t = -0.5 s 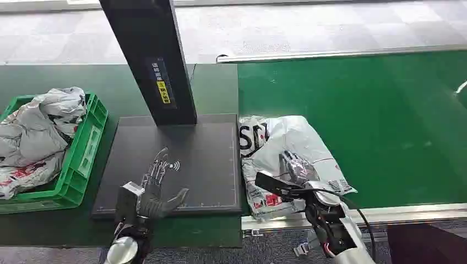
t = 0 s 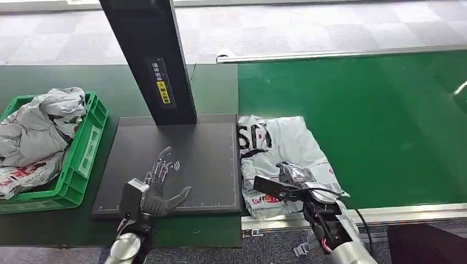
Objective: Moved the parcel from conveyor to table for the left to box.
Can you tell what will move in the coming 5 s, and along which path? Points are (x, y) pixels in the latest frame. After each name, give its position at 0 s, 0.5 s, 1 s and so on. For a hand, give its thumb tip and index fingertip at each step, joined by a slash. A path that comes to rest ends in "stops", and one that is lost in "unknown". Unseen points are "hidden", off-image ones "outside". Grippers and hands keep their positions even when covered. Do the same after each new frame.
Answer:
white plastic parcel with red and black print: (286, 166) (284, 165) (282, 164) (287, 109) (303, 86) (213, 131) (171, 164) (166, 175) (166, 177) (174, 174) (189, 168)
left robot hand: (190, 187)/(170, 148) (188, 187)/(167, 148) (185, 187)/(164, 148) (161, 178)/(123, 143) (134, 168)/(84, 145) (85, 157)/(27, 153) (60, 153)/(1, 163) (60, 154)/(1, 167) (64, 155)/(2, 162) (73, 156)/(3, 157) (137, 166)/(96, 143)
right robot hand: (277, 184)/(279, 164) (277, 182)/(279, 166) (277, 179)/(279, 168) (291, 136)/(301, 123) (308, 131)/(323, 116) (220, 156)/(218, 142) (181, 182)/(170, 169) (178, 191)/(157, 172) (181, 187)/(157, 155) (196, 176)/(185, 132) (218, 162)/(224, 112)

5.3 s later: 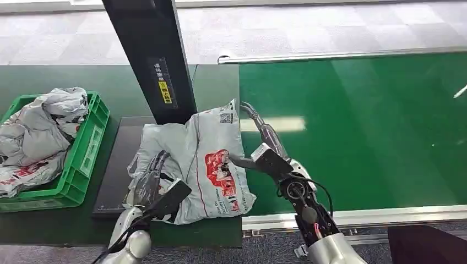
white plastic parcel with red and black print: (194, 166) (195, 165) (170, 150) (145, 135) (120, 120) (108, 115) (69, 98) (36, 93) (30, 99) (32, 102) (34, 105)
left robot hand: (172, 182)/(166, 152) (180, 180)/(175, 150) (152, 175)/(144, 151) (124, 170)/(113, 152) (96, 165)/(82, 152) (85, 161)/(69, 149) (56, 130)/(35, 121) (29, 112)/(7, 106) (22, 116)/(2, 105) (25, 117)/(2, 98) (29, 118)/(3, 92)
right robot hand: (229, 156)/(241, 106) (233, 152)/(244, 101) (232, 155)/(243, 103) (231, 157)/(241, 106) (230, 160)/(239, 109) (228, 160)/(238, 109) (229, 161)/(238, 110) (227, 163)/(235, 113) (223, 166)/(230, 116) (222, 167)/(228, 117) (221, 168)/(225, 118)

